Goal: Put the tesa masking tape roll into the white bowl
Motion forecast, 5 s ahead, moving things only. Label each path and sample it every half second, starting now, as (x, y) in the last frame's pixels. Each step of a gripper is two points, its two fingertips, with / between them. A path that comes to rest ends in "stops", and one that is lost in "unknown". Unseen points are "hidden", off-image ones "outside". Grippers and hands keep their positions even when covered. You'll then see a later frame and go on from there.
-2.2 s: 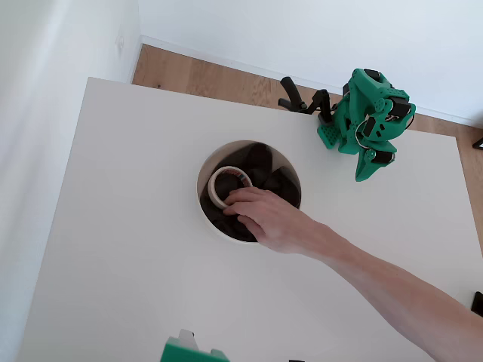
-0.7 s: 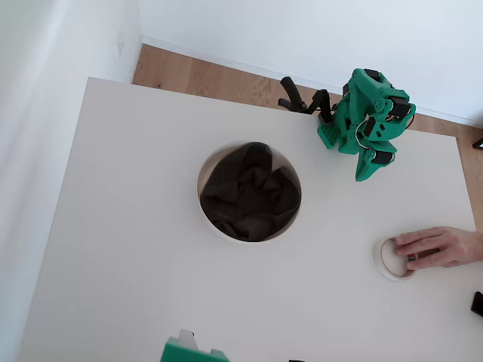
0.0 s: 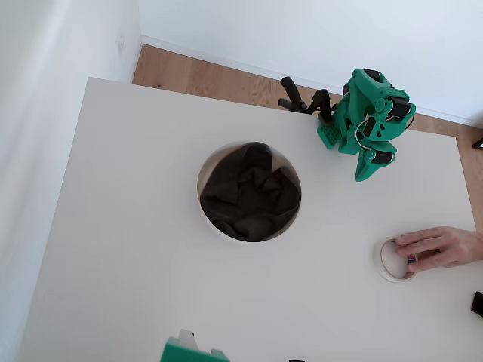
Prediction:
gripper: (356, 182)/(356, 182) (356, 182)/(356, 182) (356, 182)/(356, 182) (357, 182)/(357, 182) (361, 183)/(361, 183) (358, 182)/(358, 183) (359, 184)/(359, 184) (365, 213)/(365, 213) (390, 243)/(391, 245) (397, 247)/(400, 255) (390, 246)/(392, 253)

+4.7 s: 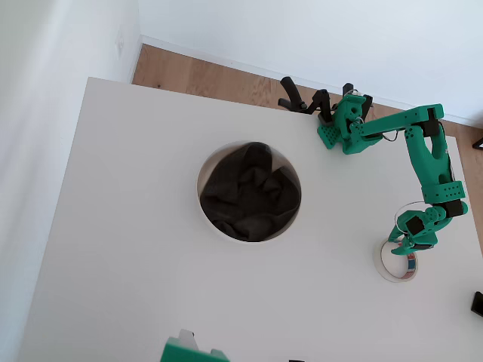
white masking tape roll: (395, 259) (395, 259) (395, 259) (397, 261) (397, 266) (397, 269) (397, 269) (395, 261) (389, 253) (328, 207) (267, 162)
gripper: (389, 245)/(391, 252) (394, 244)/(397, 251) (393, 239)/(396, 247) (395, 232)/(397, 238) (395, 237)/(398, 246) (391, 242)/(393, 251) (385, 242)/(387, 251) (387, 242)/(388, 244) (396, 243)/(397, 245) (361, 219)/(361, 221) (277, 157)/(276, 157)

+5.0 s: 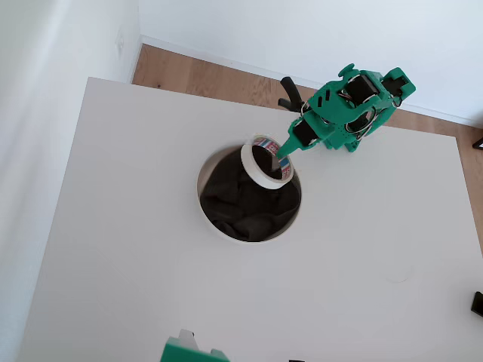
white masking tape roll: (267, 162) (239, 178) (230, 185) (223, 195) stops
gripper: (277, 157)/(276, 157) (252, 172)/(251, 172) (243, 179)/(242, 180) (247, 183)/(245, 183) (242, 183)/(242, 183) (302, 208)/(302, 208) (414, 198)/(414, 198) (381, 183)/(381, 183) (360, 184)/(360, 184) stops

